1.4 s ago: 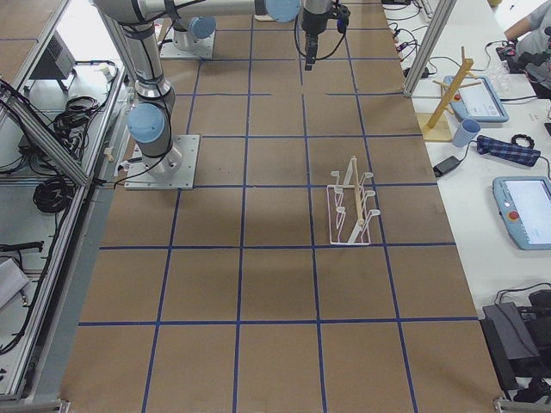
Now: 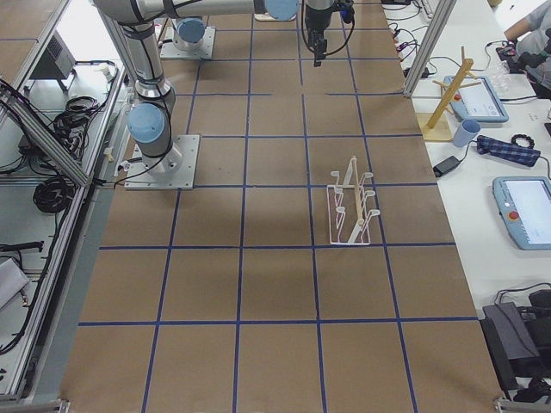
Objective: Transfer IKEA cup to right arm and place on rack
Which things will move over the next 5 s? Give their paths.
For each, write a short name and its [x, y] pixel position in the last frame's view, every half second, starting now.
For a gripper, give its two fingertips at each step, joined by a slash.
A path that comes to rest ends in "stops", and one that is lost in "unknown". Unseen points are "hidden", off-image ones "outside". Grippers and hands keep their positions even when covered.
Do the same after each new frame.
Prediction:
robot's left gripper: outside outside [321, 2]/[321, 1] outside outside outside outside outside outside outside [313, 0]/outside
robot's right gripper: [312, 48]/[317, 66] [316, 40]/[329, 58] [323, 17]/[343, 35] outside/[351, 2] outside outside outside outside outside outside outside

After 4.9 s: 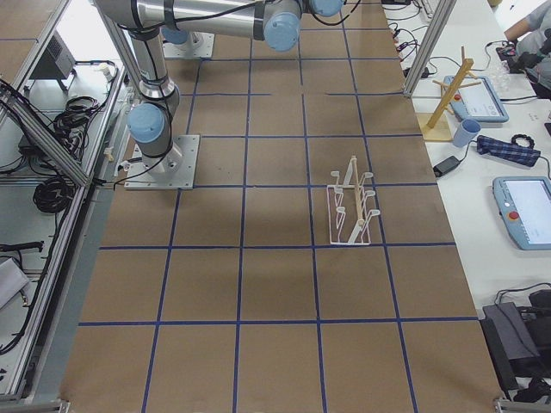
light blue cup: hidden hidden hidden hidden [326, 72] [329, 106] [332, 140] [334, 164] [334, 167] [333, 170] [333, 174]
robot's left gripper: outside [309, 3]/outside [308, 1]/outside outside outside outside outside outside outside stops
robot's right gripper: outside outside [318, 3]/[336, 10] [322, 29]/[340, 36] [316, 71]/[335, 77] [318, 124]/[339, 129] [326, 154]/[346, 160] [326, 158]/[345, 164] [325, 163]/[343, 169] stops

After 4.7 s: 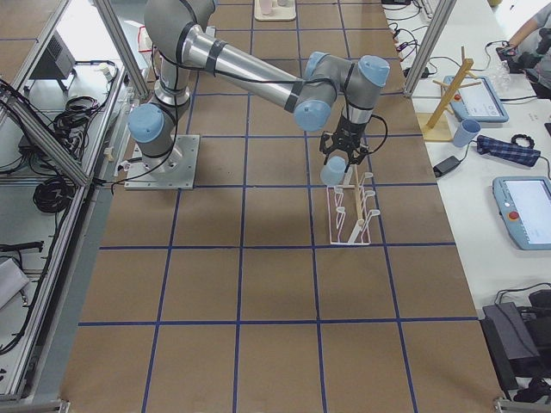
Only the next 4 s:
robot's right gripper: [326, 165]/[345, 172] [323, 161]/[349, 171] [331, 153]/[357, 163] [342, 105]/[366, 116] [338, 54]/[348, 72] [321, 53]/[323, 69] [320, 61]/[321, 77] stops

